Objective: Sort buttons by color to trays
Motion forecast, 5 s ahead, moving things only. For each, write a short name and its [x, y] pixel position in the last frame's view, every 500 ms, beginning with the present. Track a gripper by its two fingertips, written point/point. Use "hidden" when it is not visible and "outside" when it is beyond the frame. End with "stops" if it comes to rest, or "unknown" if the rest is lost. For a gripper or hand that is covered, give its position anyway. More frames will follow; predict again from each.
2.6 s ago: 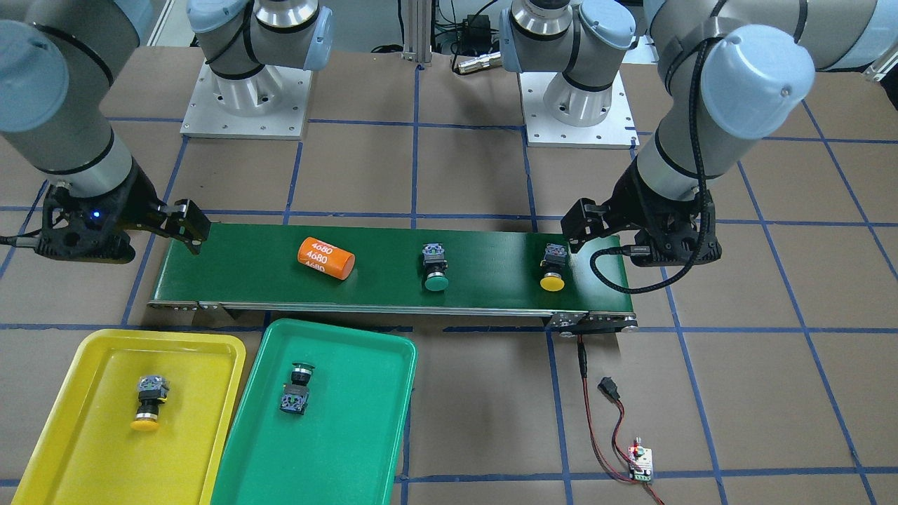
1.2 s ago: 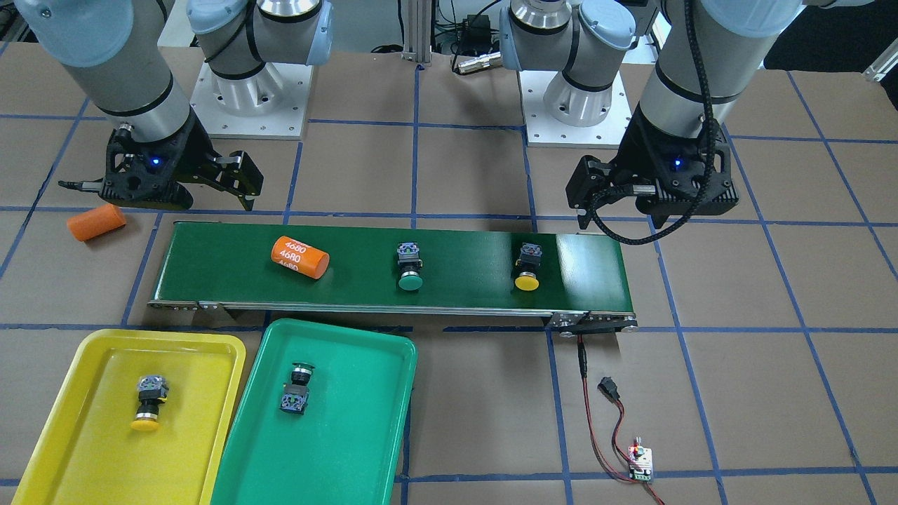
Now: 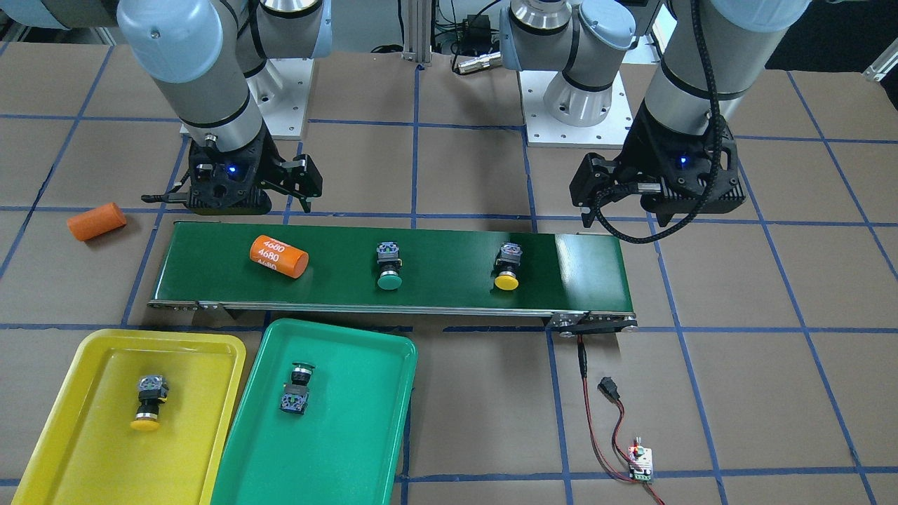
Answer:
orange cylinder with white numbers: [279, 257] [268, 256] [256, 256] [245, 255] [234, 254] [223, 254] [212, 254] [201, 254] [191, 253] [180, 252] [155, 251]
green push button: [389, 265] [378, 265] [367, 265] hidden hidden hidden hidden hidden hidden [326, 403] [326, 403]
yellow push button: [507, 267] [496, 267] [485, 267] [474, 266] [464, 265] [453, 265] [443, 265] [433, 265] [423, 264] [414, 264] [403, 264]
robot's right gripper: [314, 212]/[254, 214] [355, 241]/[299, 243] [372, 254]/[318, 254] [373, 258]/[322, 256] [370, 265]/[325, 264] [348, 278]/[330, 277] [330, 310]/[310, 309] [319, 373]/[298, 372] [336, 389]/[305, 389] [343, 357]/[283, 355] [323, 265]/[263, 261]

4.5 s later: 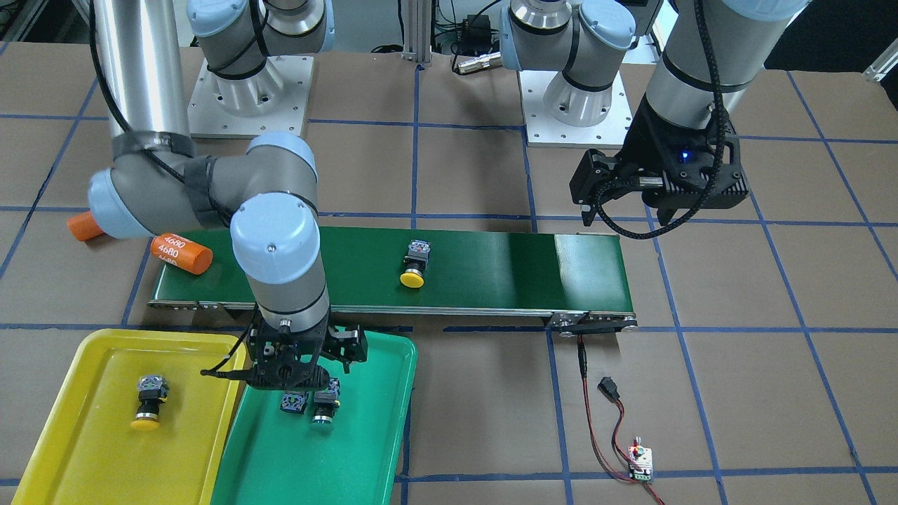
orange cylinder with white numbers: [181, 252] [156, 251] [131, 249] [114, 247] [116, 244] [118, 240] [118, 240] [118, 240] [118, 240] hidden hidden
yellow push button: [414, 264] [403, 264] [392, 264] [382, 264] [371, 263] [361, 262] hidden hidden hidden hidden [194, 358]
robot's right gripper: [344, 359]/[284, 358] [324, 268]/[264, 264] [302, 215]/[244, 209] [317, 216]/[260, 211] [332, 221]/[276, 218] [357, 242]/[302, 242] [370, 257]/[318, 256] [367, 263]/[318, 262] [341, 276]/[322, 275] [292, 305]/[271, 302] [197, 367]/[174, 366]

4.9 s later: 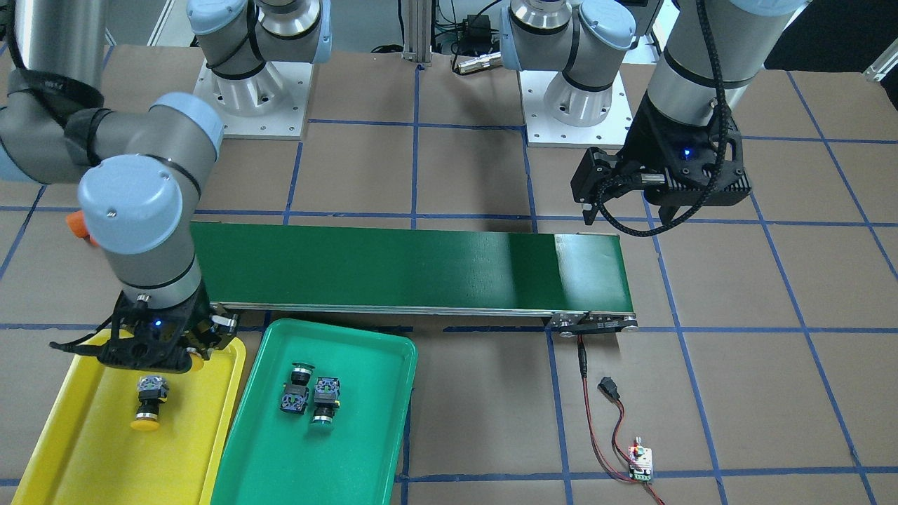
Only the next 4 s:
yellow push button: [196, 344] [186, 411] stops
robot's right gripper: [211, 351]/[188, 349] [192, 398]/[167, 397] [213, 363]/[149, 362] [215, 275]/[147, 274] [207, 157]/[134, 152] [221, 108]/[148, 106] [229, 94]/[157, 94] [239, 92]/[169, 92] [253, 94]/[184, 96]

